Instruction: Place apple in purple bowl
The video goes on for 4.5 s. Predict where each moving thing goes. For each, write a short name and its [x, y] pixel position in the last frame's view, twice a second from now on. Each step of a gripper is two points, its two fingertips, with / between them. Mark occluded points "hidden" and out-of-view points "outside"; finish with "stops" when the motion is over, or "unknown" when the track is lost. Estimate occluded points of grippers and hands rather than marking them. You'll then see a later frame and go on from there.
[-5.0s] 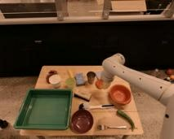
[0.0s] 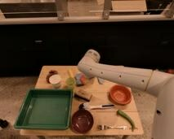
red-orange apple: [84, 80] [83, 85] [82, 92] [81, 101] [80, 110] [81, 114] [81, 116] [81, 117] [82, 118] [83, 122]
robot's right gripper: [88, 80]/[88, 79] [88, 82]/[87, 81] [86, 93]/[85, 92] [83, 100]/[82, 100] [82, 109]/[81, 108] [81, 114]/[79, 113] [82, 116]/[80, 115] [88, 118]/[75, 115] [92, 118]/[71, 114] [92, 118]/[71, 114]

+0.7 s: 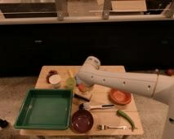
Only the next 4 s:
red-orange apple: [83, 87] [82, 96] [81, 105] [80, 112] [81, 116] [81, 117] [81, 117] [82, 119] [83, 123]
robot's right gripper: [87, 86]/[87, 85] [85, 97]/[84, 96] [83, 104]/[82, 103] [81, 112]/[80, 111] [81, 115]/[80, 115] [84, 116]/[79, 115] [90, 118]/[72, 114] [92, 118]/[71, 114] [92, 118]/[71, 114]

